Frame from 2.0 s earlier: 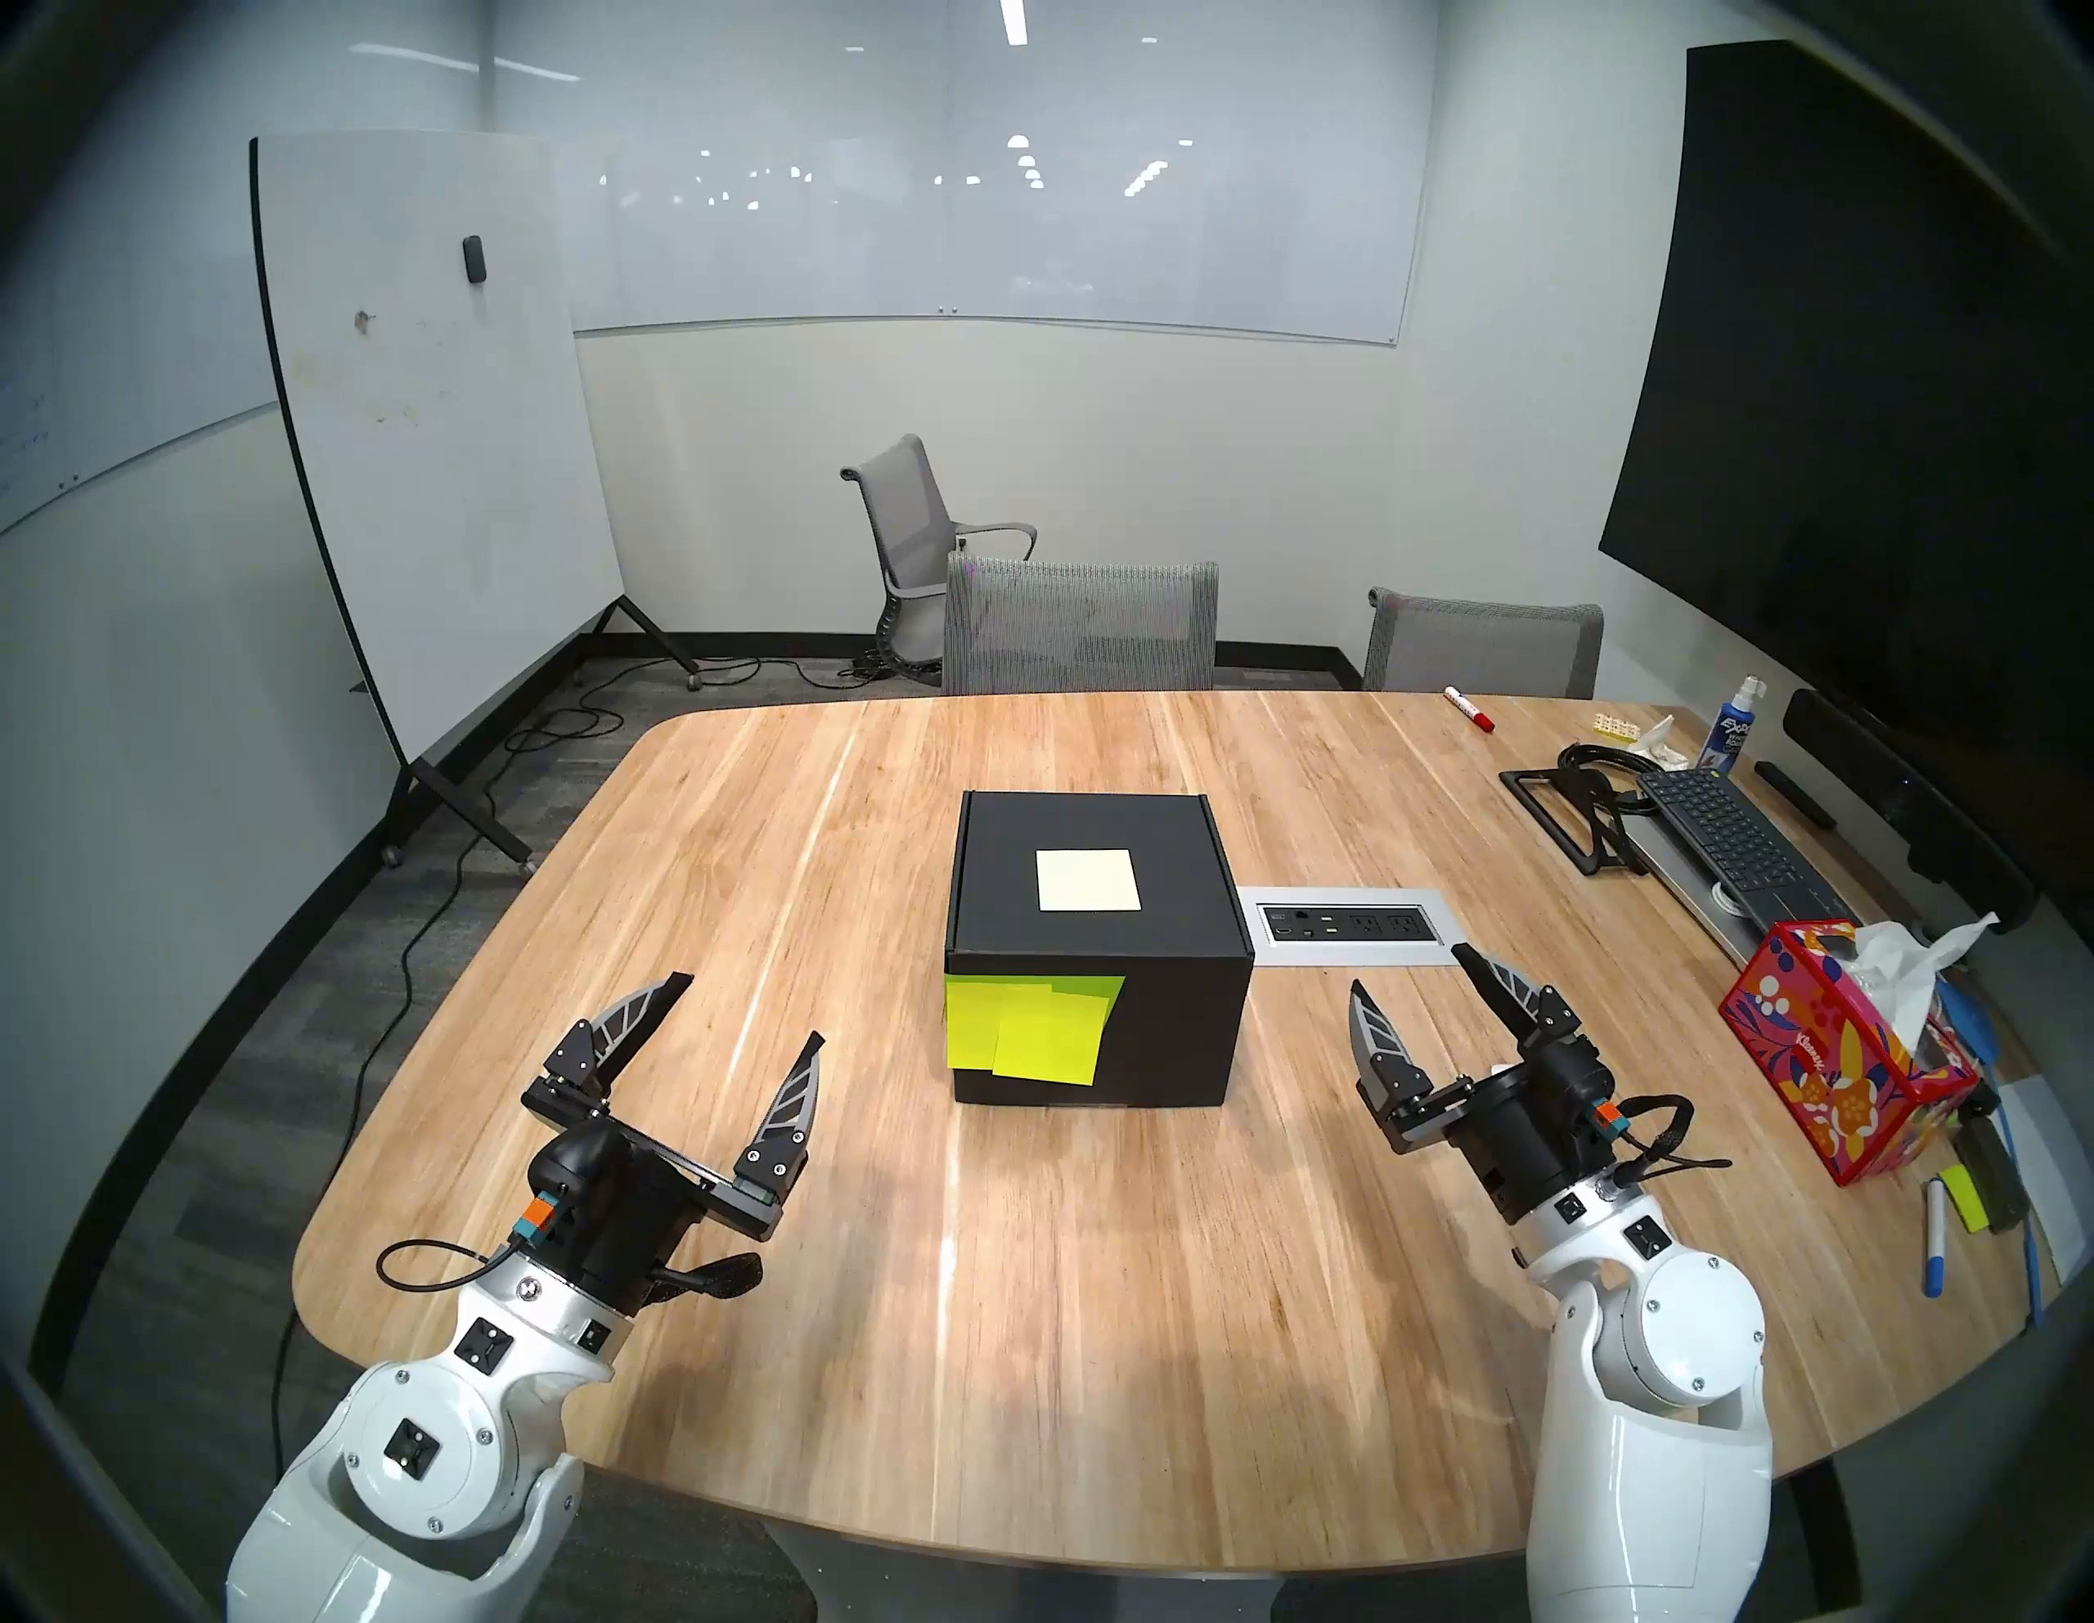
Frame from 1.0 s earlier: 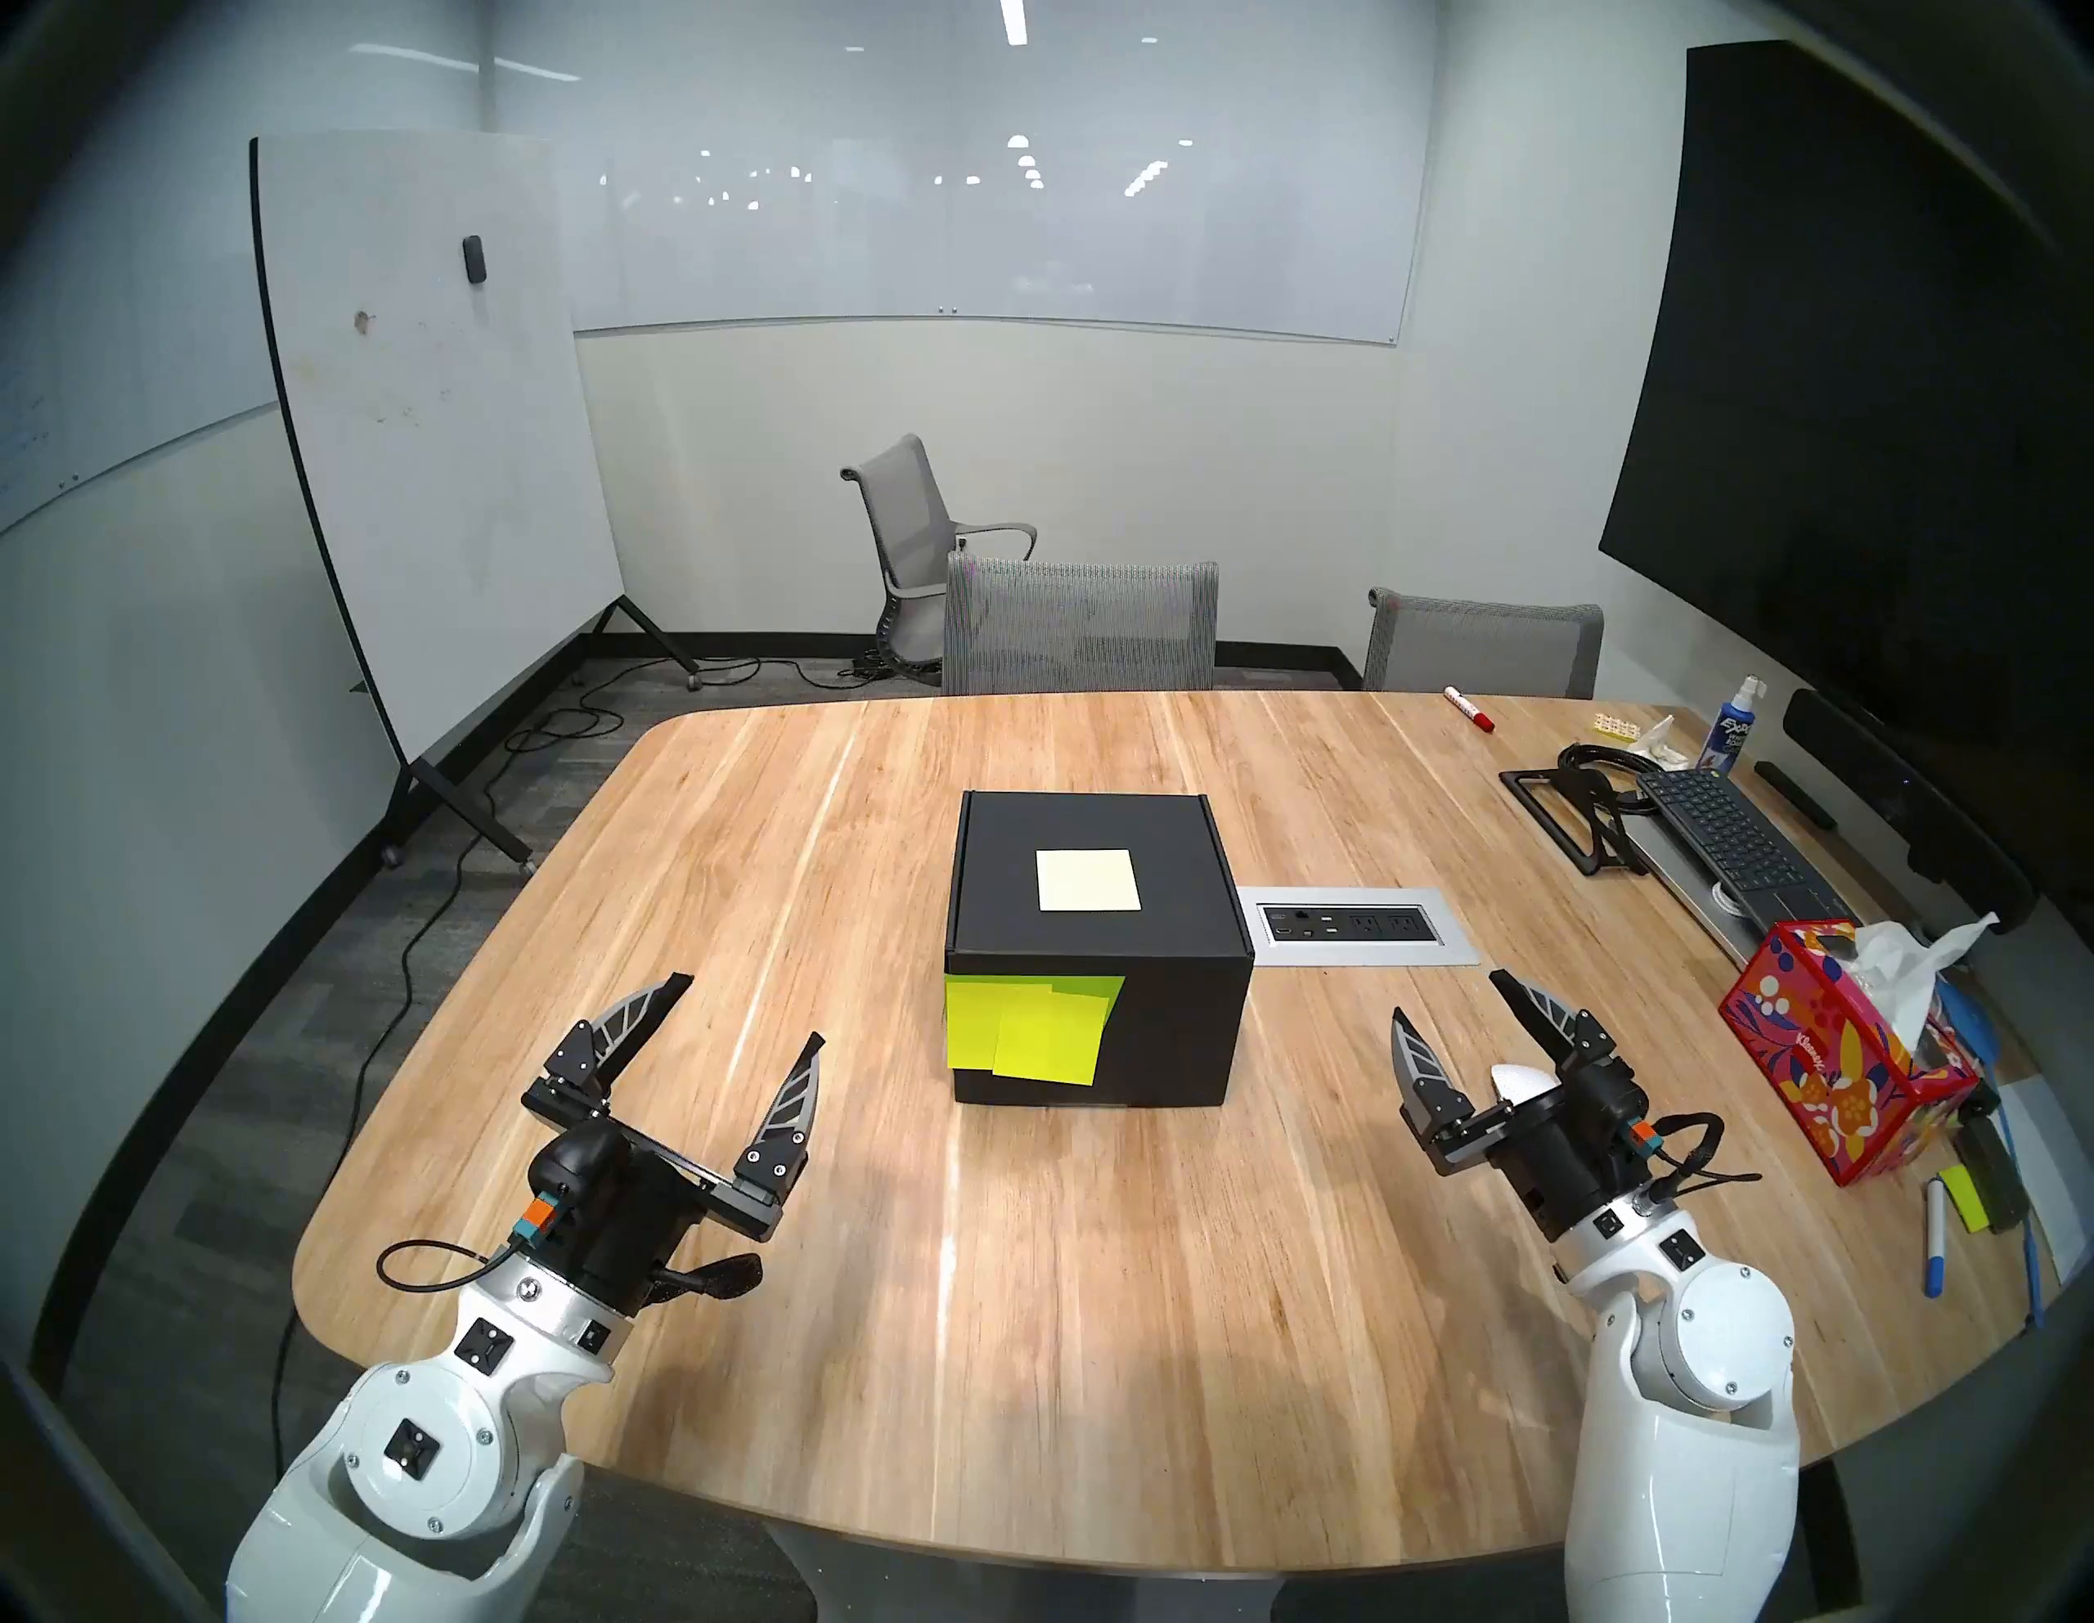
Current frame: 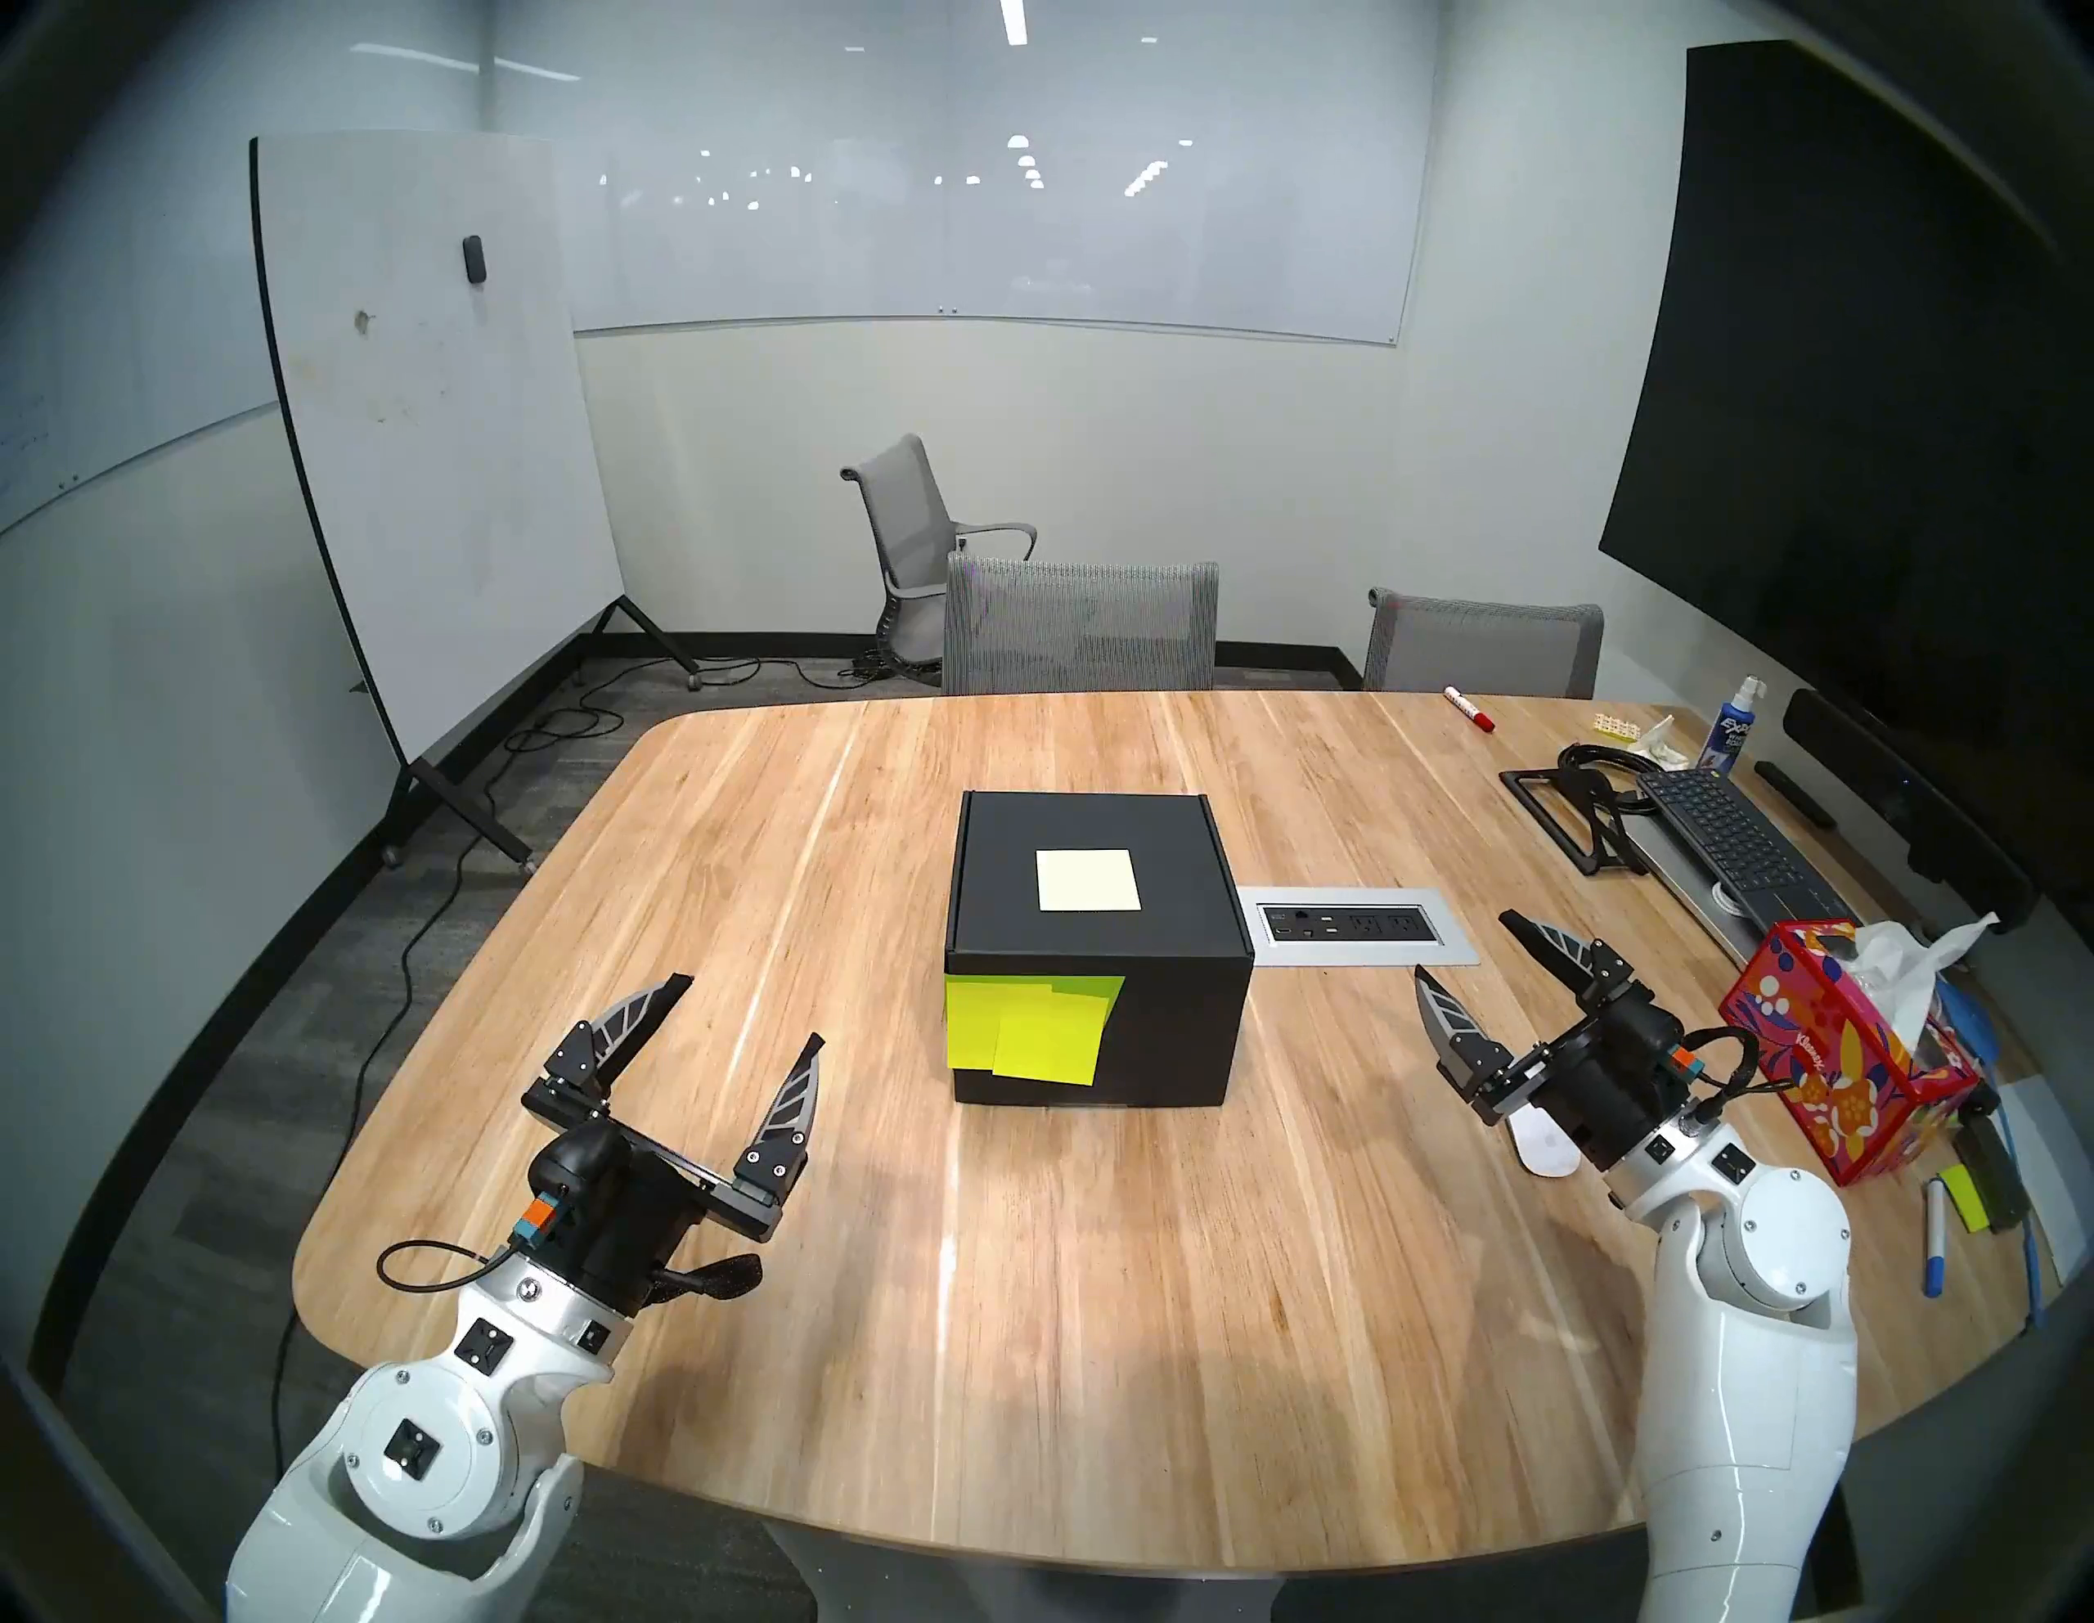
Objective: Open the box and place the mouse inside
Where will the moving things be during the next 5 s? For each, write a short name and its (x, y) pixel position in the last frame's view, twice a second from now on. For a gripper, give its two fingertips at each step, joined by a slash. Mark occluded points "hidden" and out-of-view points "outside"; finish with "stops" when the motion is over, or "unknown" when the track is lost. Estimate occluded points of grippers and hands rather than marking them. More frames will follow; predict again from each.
robot's left gripper: (697, 975)/(814, 1030) (697, 975)/(814, 1030) (697, 975)/(814, 1030) (697, 975)/(814, 1030) (697, 975)/(814, 1031) (697, 975)/(814, 1031) (697, 975)/(814, 1031) (696, 980)/(811, 1037) (695, 985)/(808, 1044) (727, 1013)/(831, 1077) (768, 1020)/(772, 1022)
robot's right gripper: (1496, 919)/(1414, 968) (1481, 953)/(1411, 1005) (1471, 950)/(1407, 1012) (1448, 957)/(1387, 1021) (1408, 994)/(1406, 996) (1390, 1010)/(1388, 1012) stops

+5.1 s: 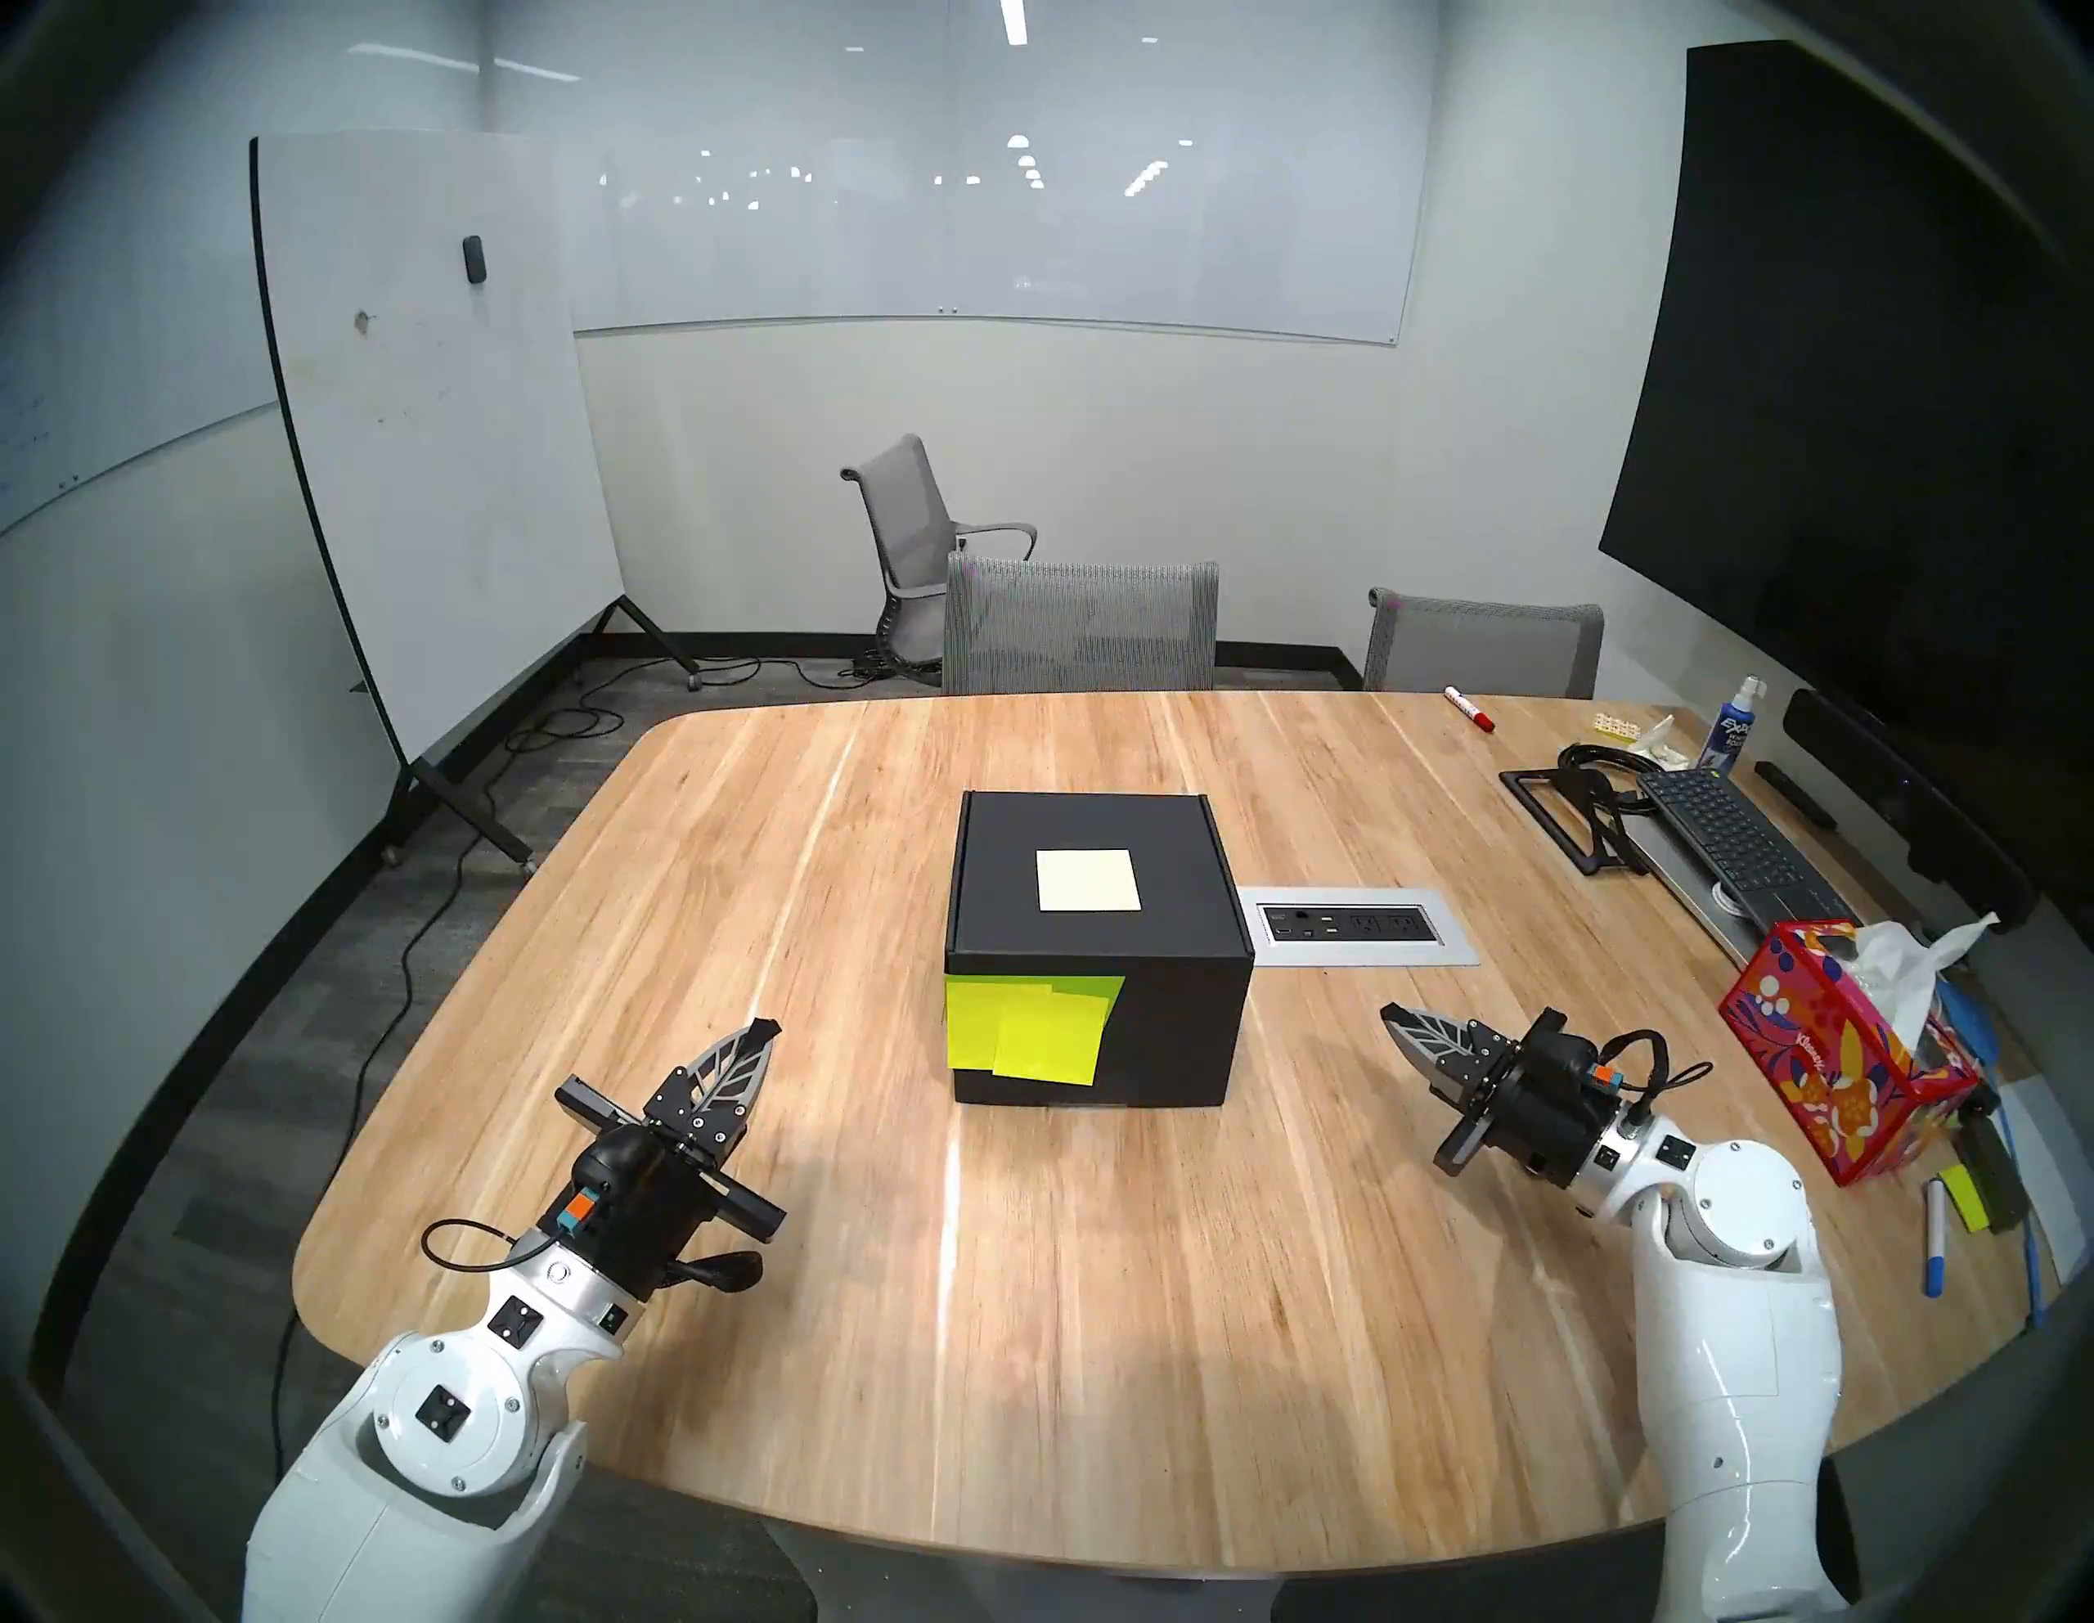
robot's left gripper: (770, 1019)/(774, 1021) (784, 1022)/(787, 1025) (799, 1024)/(803, 1026) (807, 1025)/(810, 1027) (824, 1013)/(827, 1015) (831, 1027)/(834, 1030) (833, 1019)/(836, 1022) (841, 1020)/(843, 1023) (858, 1033)/(861, 1035) (870, 1023)/(873, 1025) (879, 1024)/(881, 1027)
robot's right gripper: (1382, 1011)/(1379, 1014) (1374, 1012)/(1372, 1015) (1370, 1010)/(1368, 1012) (1366, 1007)/(1364, 1009) (1362, 1004)/(1360, 1006) (1344, 1010)/(1342, 1012) stops

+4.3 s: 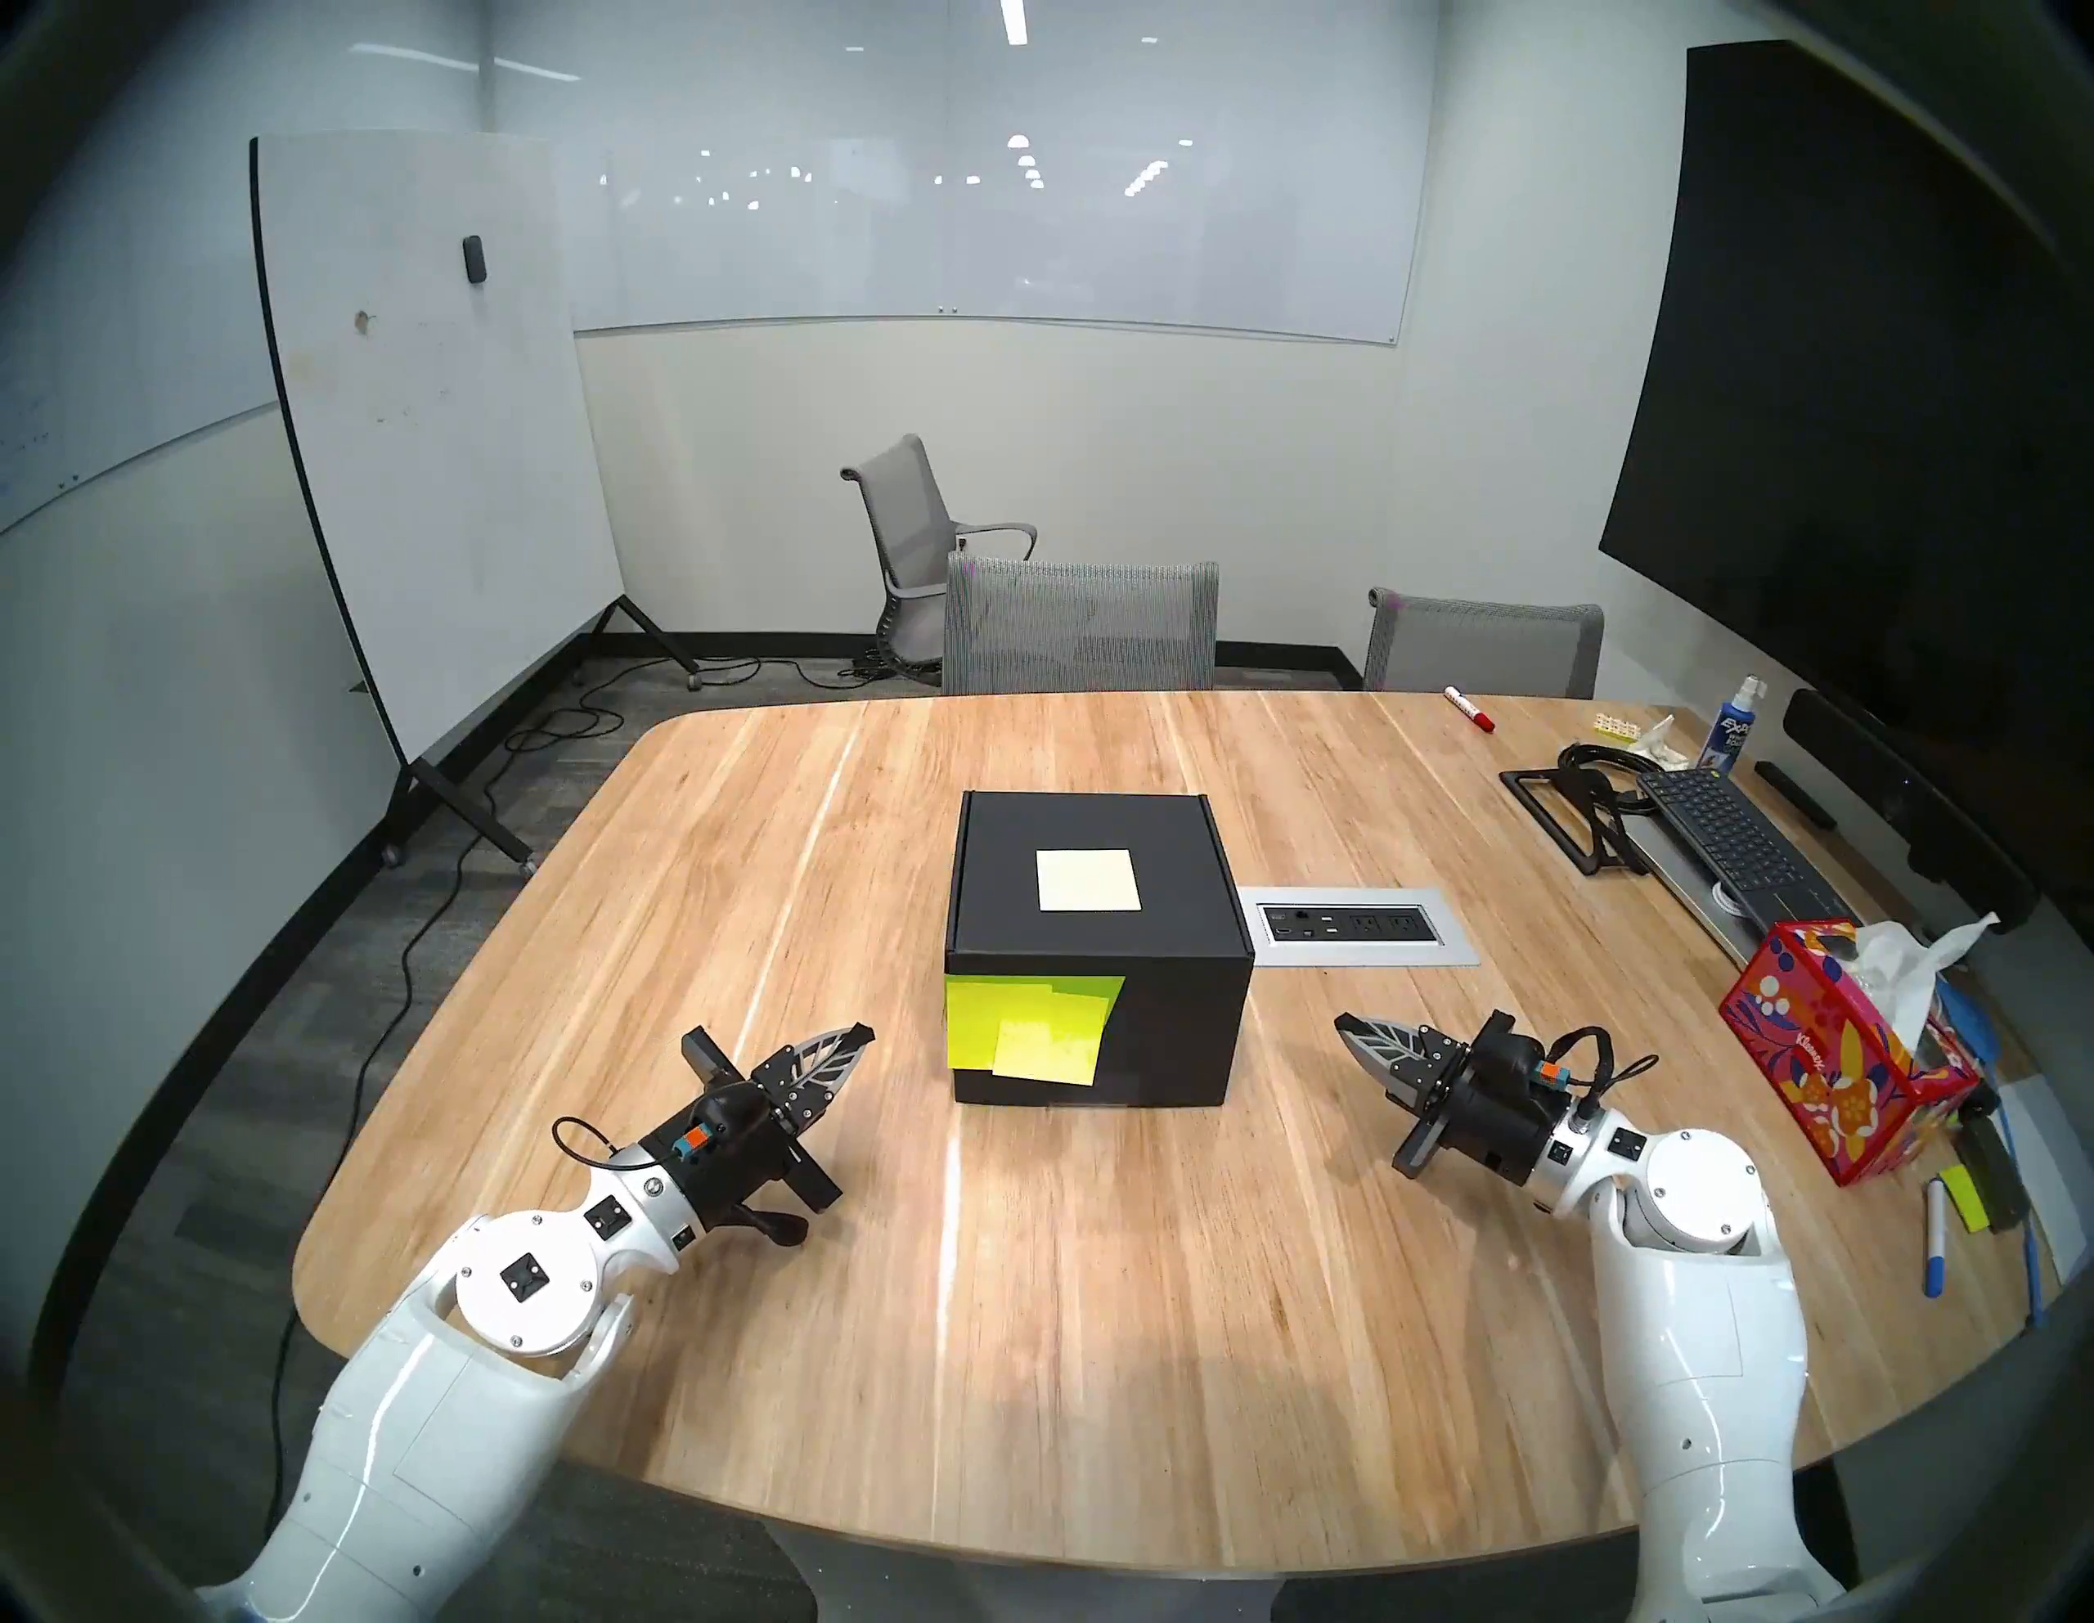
robot's left gripper: (868, 1027)/(871, 1030) (874, 1022)/(877, 1025) (882, 1018)/(885, 1021) (894, 1021)/(896, 1024) (914, 1025)/(916, 1028) stops
robot's right gripper: (1335, 1021)/(1333, 1024) (1338, 1022)/(1336, 1025) (1331, 1027)/(1330, 1030) (1328, 1033)/(1326, 1036) (1326, 1038)/(1324, 1041) (1318, 1045)/(1317, 1048) (1309, 1050)/(1307, 1053) (1289, 1048)/(1287, 1051) (1279, 1038)/(1277, 1041) (1269, 1042)/(1267, 1044) (1258, 1046)/(1256, 1049)

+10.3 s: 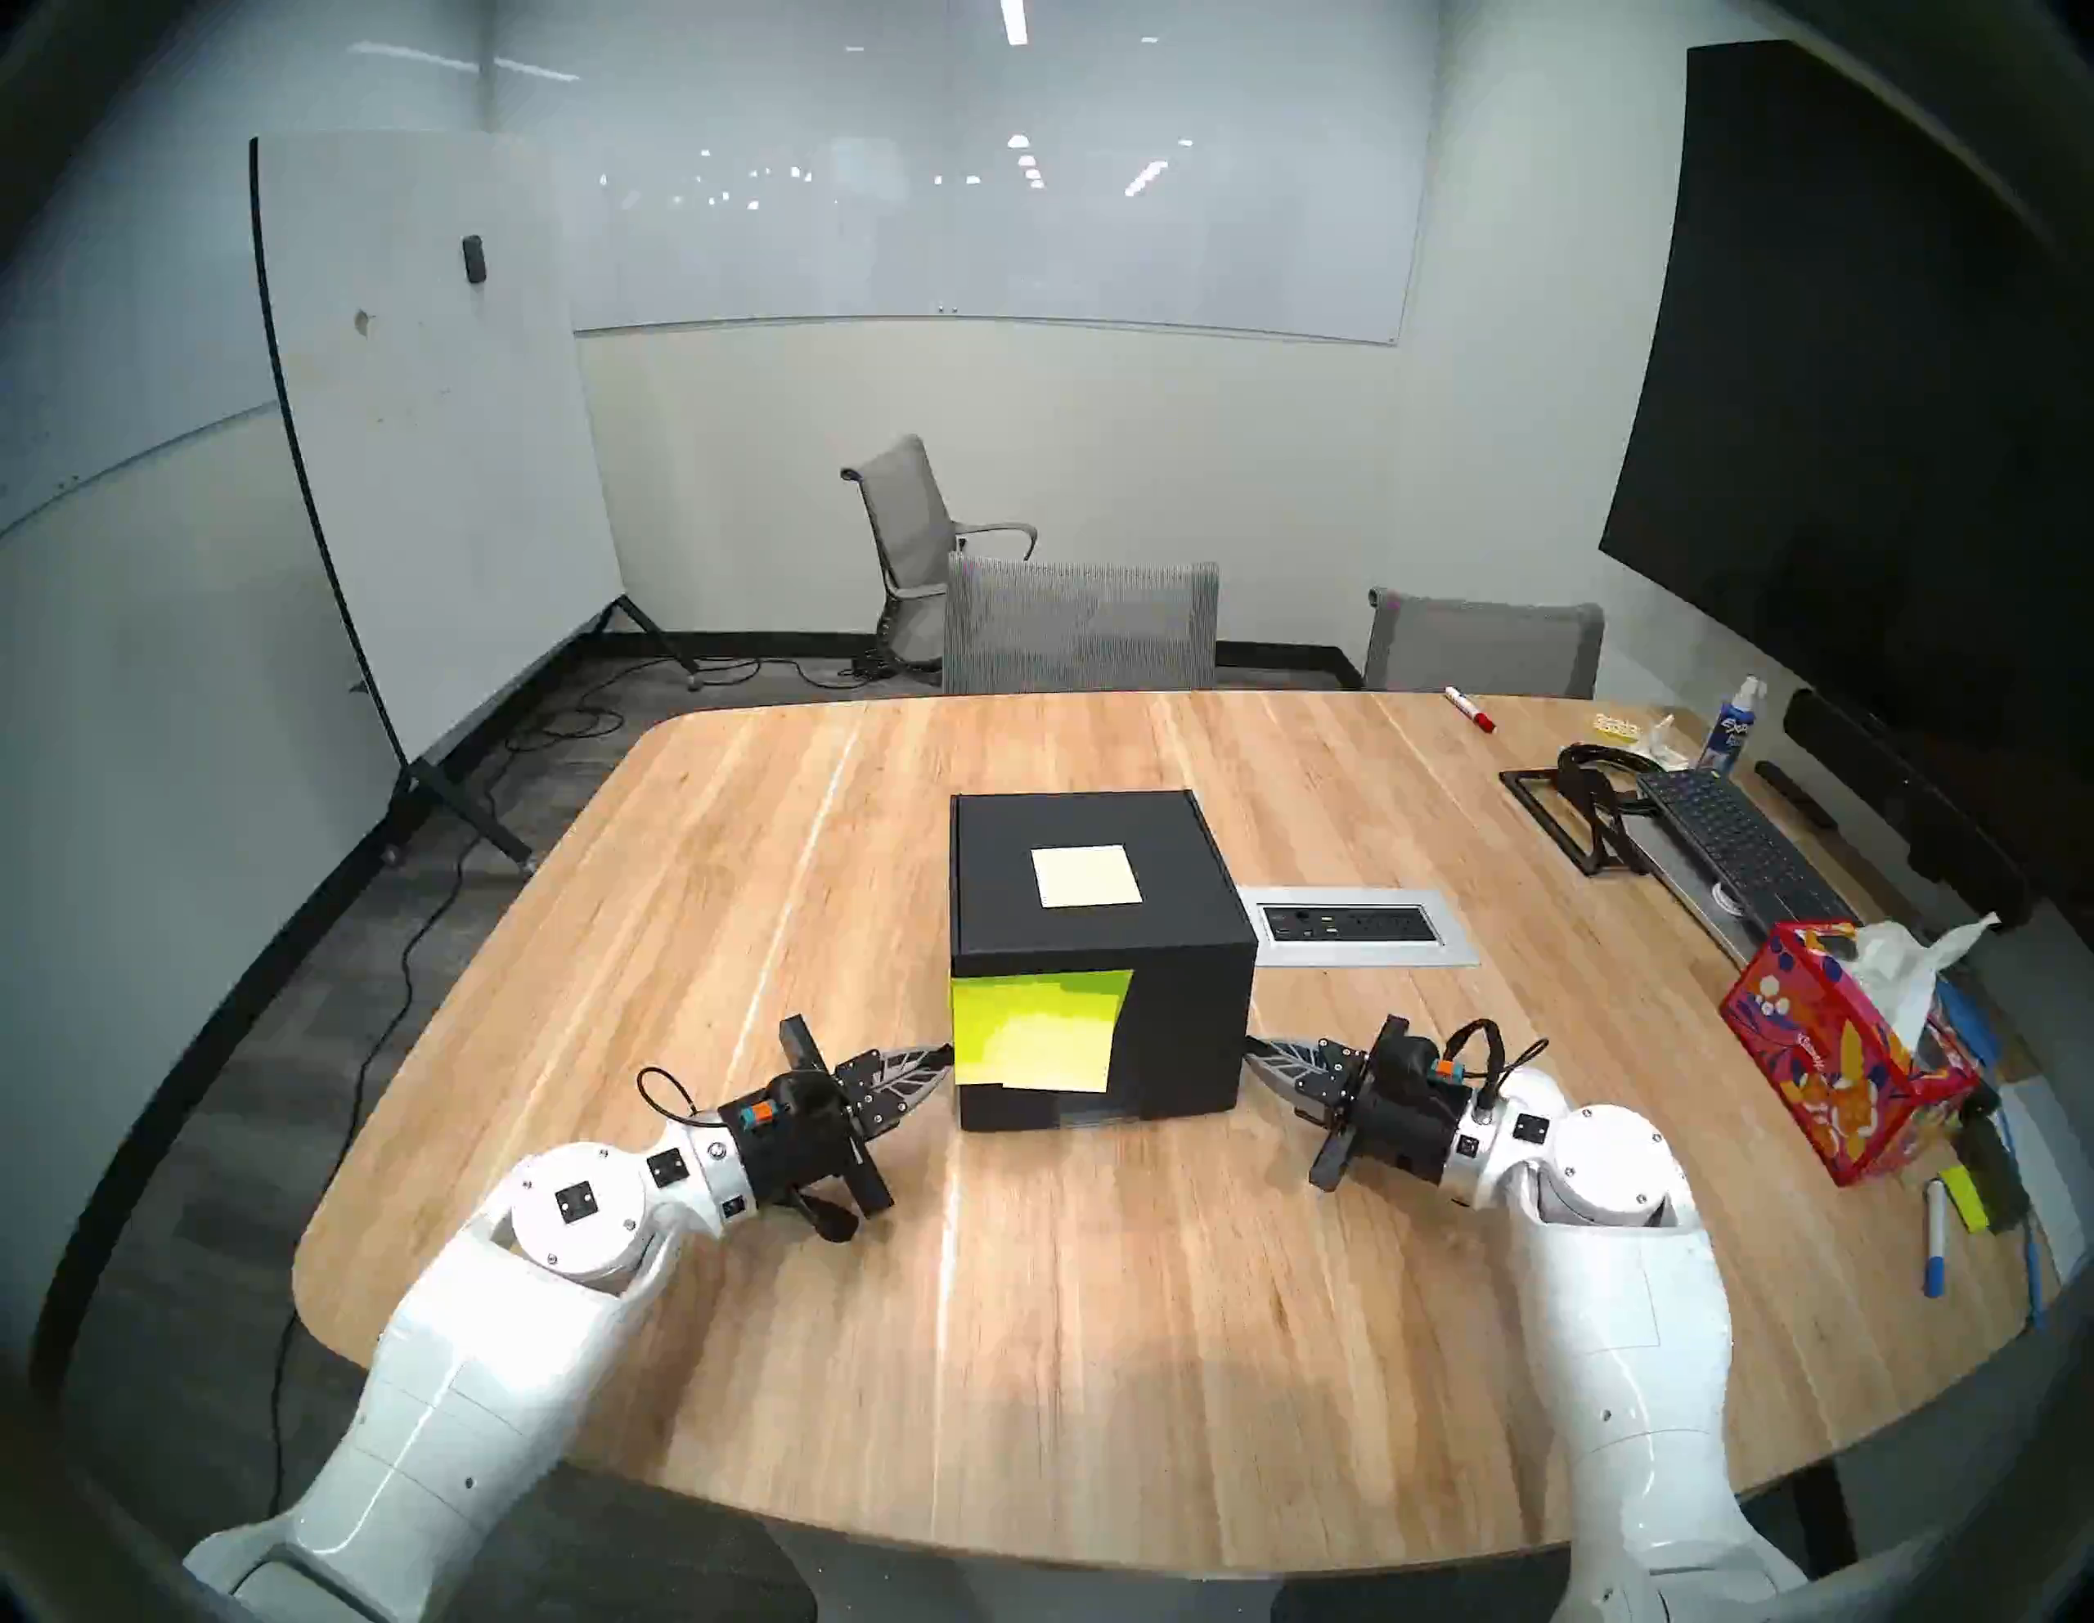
robot's left gripper: (957, 1048)/(958, 1051) (962, 1054)/(964, 1057) (966, 1049)/(968, 1053) (969, 1052)/(971, 1056) (975, 1055)/(976, 1059) (978, 1052)/(980, 1056) (981, 1037)/(983, 1040) (982, 1030)/(984, 1033) (987, 1015)/(989, 1018) (988, 1009)/(990, 1013) (992, 995)/(994, 999)
robot's right gripper: (1238, 1045)/(1237, 1048) (1248, 1055)/(1247, 1058) (1254, 1053)/(1253, 1055) (1261, 1045)/(1260, 1048) (1269, 1047)/(1268, 1050) (1276, 1042)/(1274, 1045) (1278, 1029)/(1277, 1032) (1282, 1020)/(1280, 1023) (1288, 1009)/(1286, 1012) (1290, 1005)/(1288, 1008) (1293, 985)/(1290, 988)

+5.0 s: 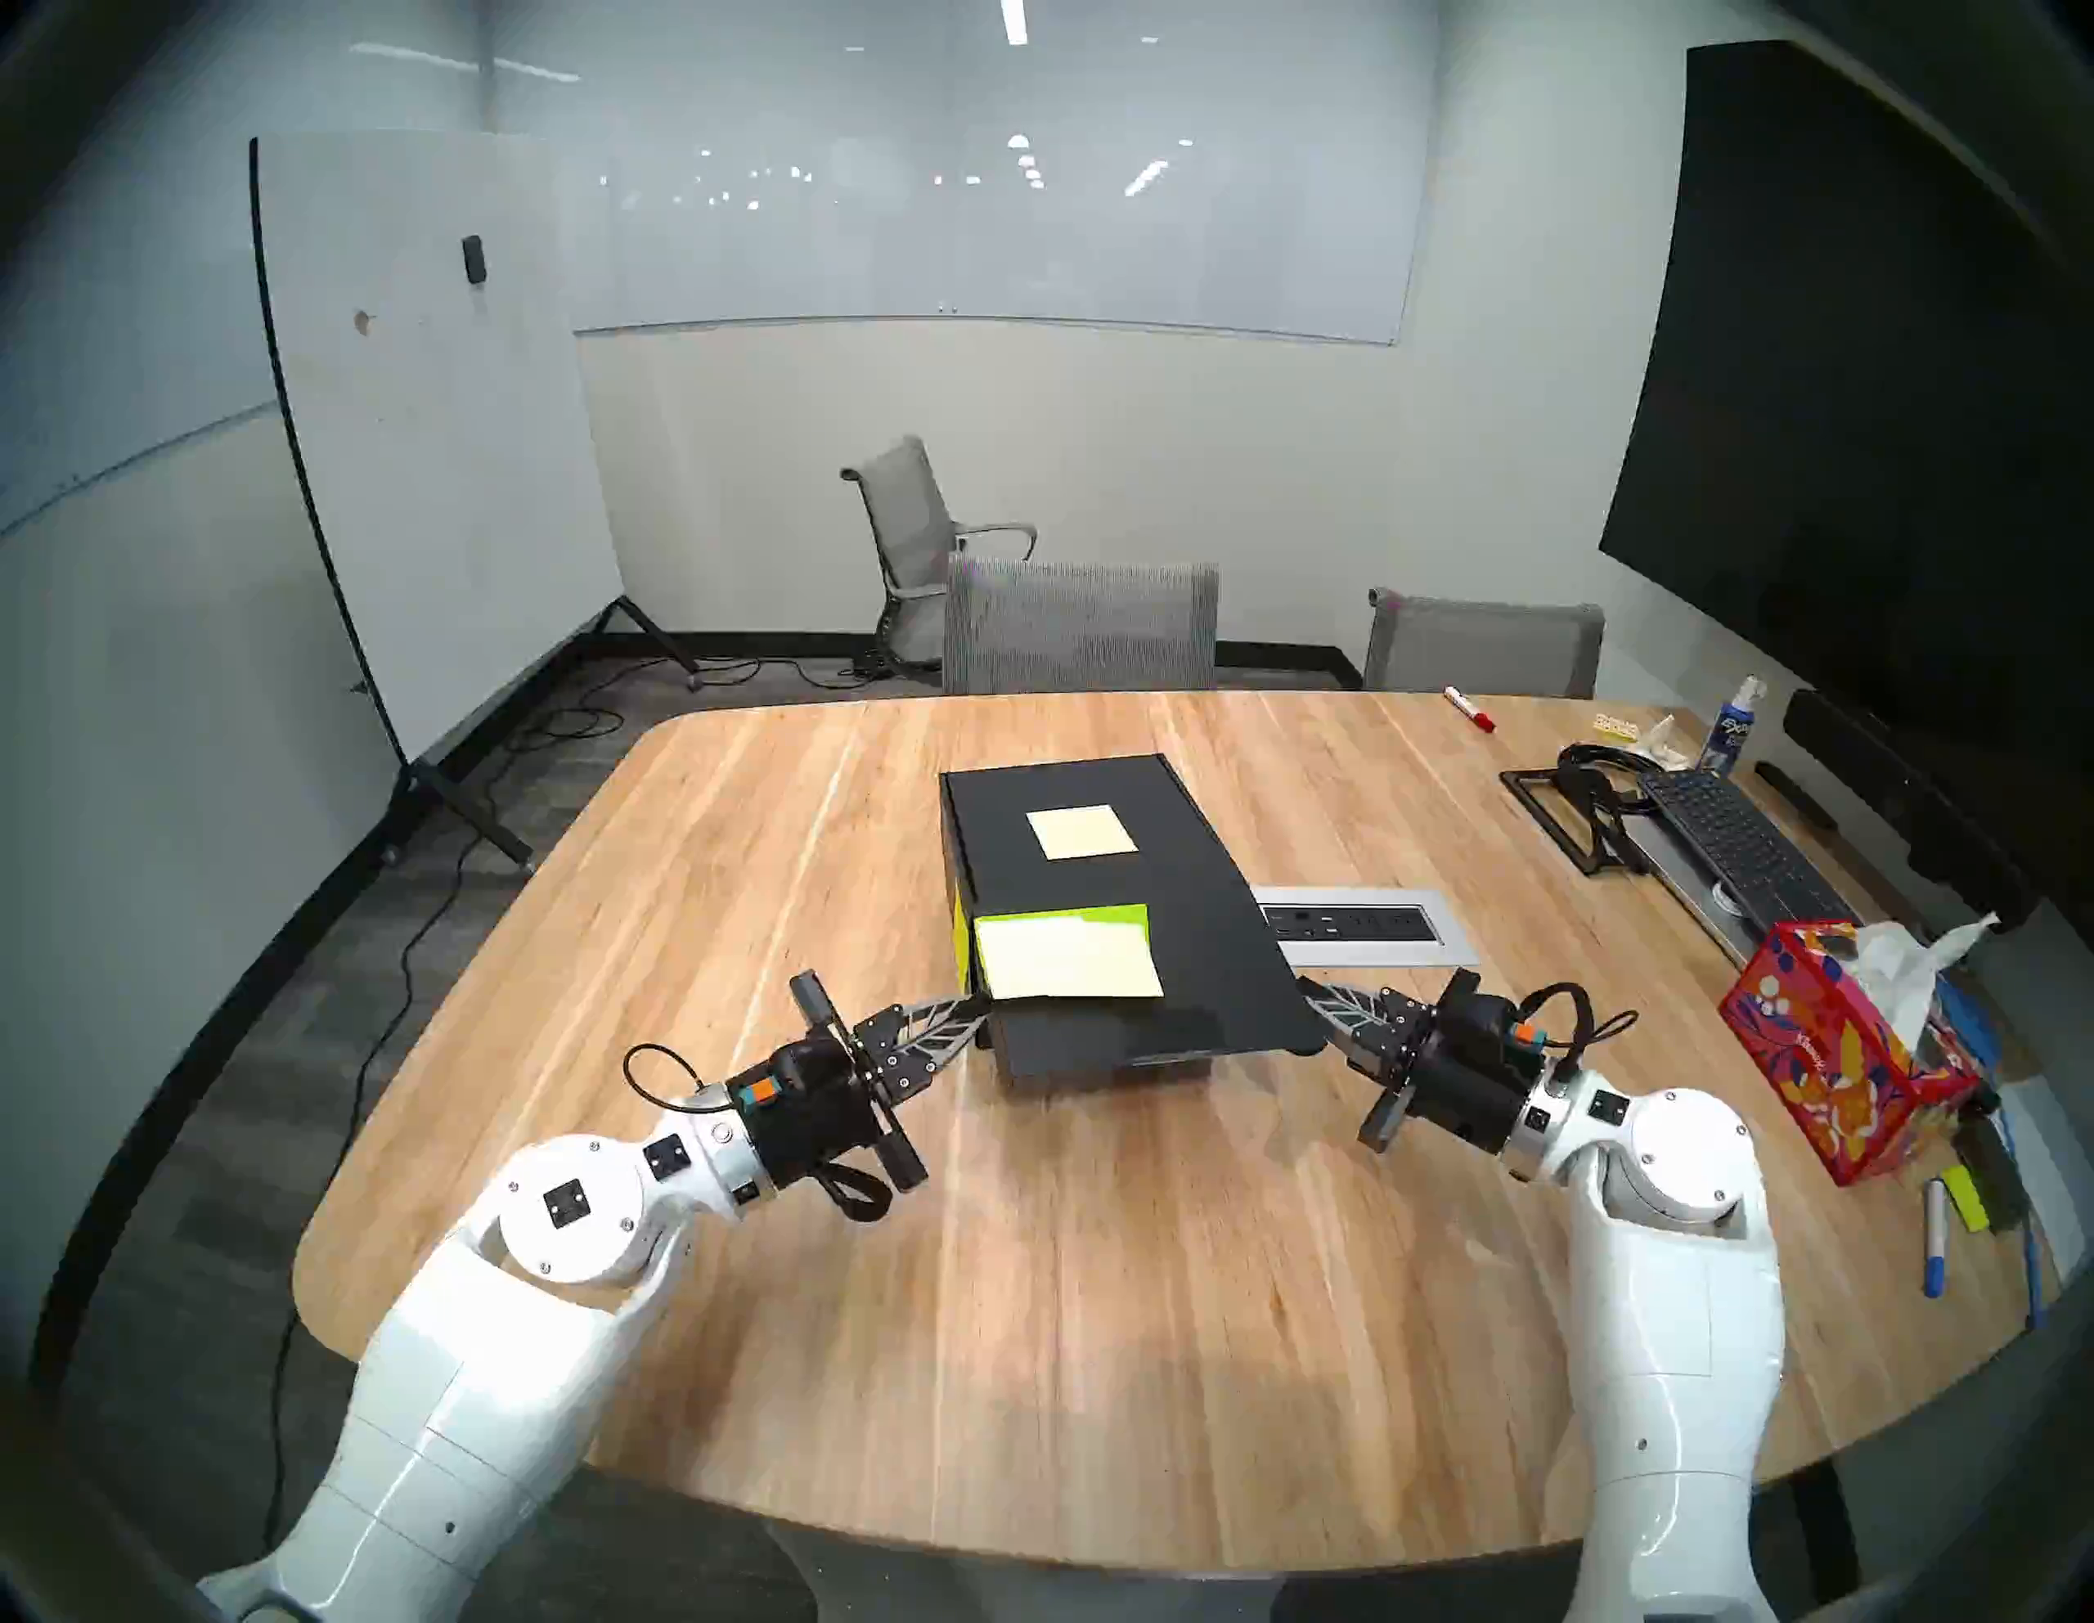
robot's left gripper: (992, 997)/(994, 1000) (991, 971)/(993, 975) (991, 955)/(994, 958) (998, 939)/(1000, 942) (990, 928)/(993, 932) (987, 898)/(989, 901) (996, 886)/(999, 890) (946, 862)/(949, 865) (876, 913)/(879, 916) (869, 974)/(872, 977) (856, 1001)/(859, 1004)
robot's right gripper: (1293, 987)/(1290, 990) (1289, 963)/(1287, 966) (1289, 956)/(1287, 958) (1301, 938)/(1299, 940) (1301, 937)/(1299, 940) (1295, 928)/(1293, 931) (1303, 921)/(1300, 924) (1336, 923)/(1334, 926) (1368, 966)/(1365, 969) (1378, 993)/(1376, 996) (1359, 994)/(1356, 997)

